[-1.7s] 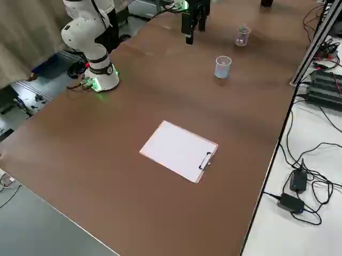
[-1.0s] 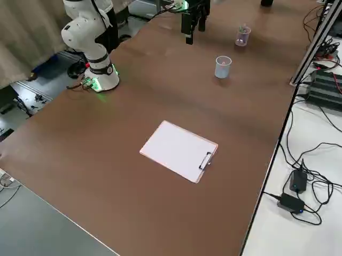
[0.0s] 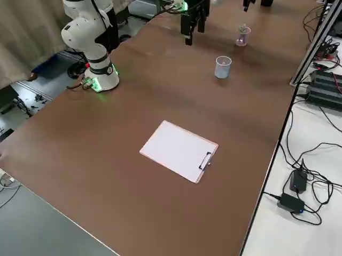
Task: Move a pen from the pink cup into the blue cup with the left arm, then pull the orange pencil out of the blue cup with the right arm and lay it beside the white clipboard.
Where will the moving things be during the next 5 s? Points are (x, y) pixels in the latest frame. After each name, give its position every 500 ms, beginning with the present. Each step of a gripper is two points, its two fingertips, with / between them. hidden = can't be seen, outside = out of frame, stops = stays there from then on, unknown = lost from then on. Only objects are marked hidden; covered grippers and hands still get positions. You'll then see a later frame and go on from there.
blue pen: (241, 35) (241, 35) (241, 35) (241, 35) (241, 35) (242, 35) (242, 35) (243, 32) (240, 22) (238, 12) (231, 19)
robot's left gripper: (245, 10)/(252, 3) (242, 25)/(248, 19) (241, 31)/(246, 27) (243, 31)/(247, 27) (243, 32)/(247, 28) (245, 31)/(247, 29) (245, 30)/(247, 29) (248, 25)/(250, 24) (251, 8)/(252, 7) (241, 2)/(242, 1) (235, 3)/(236, 2)

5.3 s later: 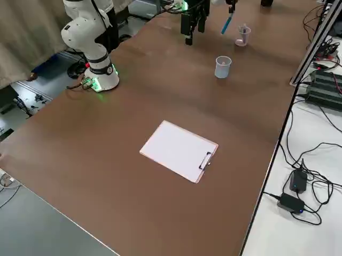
blue pen: (227, 23) (227, 39) (226, 53) (223, 67) stops
robot's left gripper: (231, 11)/(232, 11) (229, 32)/(230, 32) (232, 37)/(233, 37) (230, 40)/(233, 38) (233, 34)/(238, 30) (251, 6)/outside outside outside outside outside outside
robot's right gripper: (189, 44)/(201, 32) (189, 44)/(201, 32) (190, 44)/(201, 32) (190, 44)/(201, 32) (190, 44)/(201, 32) (196, 45)/(205, 31) (214, 55)/(219, 40) (220, 67)/(224, 52) (221, 66)/(224, 53) (222, 68)/(224, 57) (222, 68)/(224, 59)

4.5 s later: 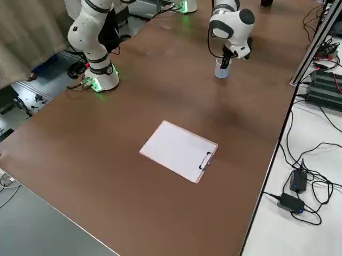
orange pencil: (222, 68) (222, 68) (222, 68) (222, 68) (222, 68) (222, 68) (222, 68) (223, 67) (223, 65) (223, 59) (223, 52)
robot's right gripper: (222, 68)/(224, 57) (222, 68)/(224, 59) (223, 67)/(224, 60) (223, 67)/(224, 61) (223, 67)/(224, 62) (224, 66)/(225, 61) (225, 66)/(225, 62) (225, 65)/(225, 62) (224, 64)/(224, 61) (223, 57)/(224, 55) (237, 47)/(237, 44)

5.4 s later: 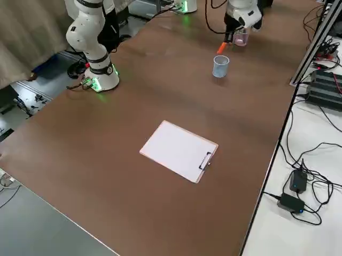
orange pencil: (223, 46) (205, 73) (191, 96) (195, 102) (198, 108) (199, 113) stops
robot's right gripper: (226, 41)/(226, 38) (199, 63)/(200, 60) (195, 95)/(196, 93) (201, 101)/(201, 98) (207, 108)/(207, 105) (209, 115)/(210, 112) (210, 118)/(211, 111) (216, 121)/(220, 106) (212, 98)/(218, 81) (198, 50)/(208, 37) (191, 39)/(202, 27)

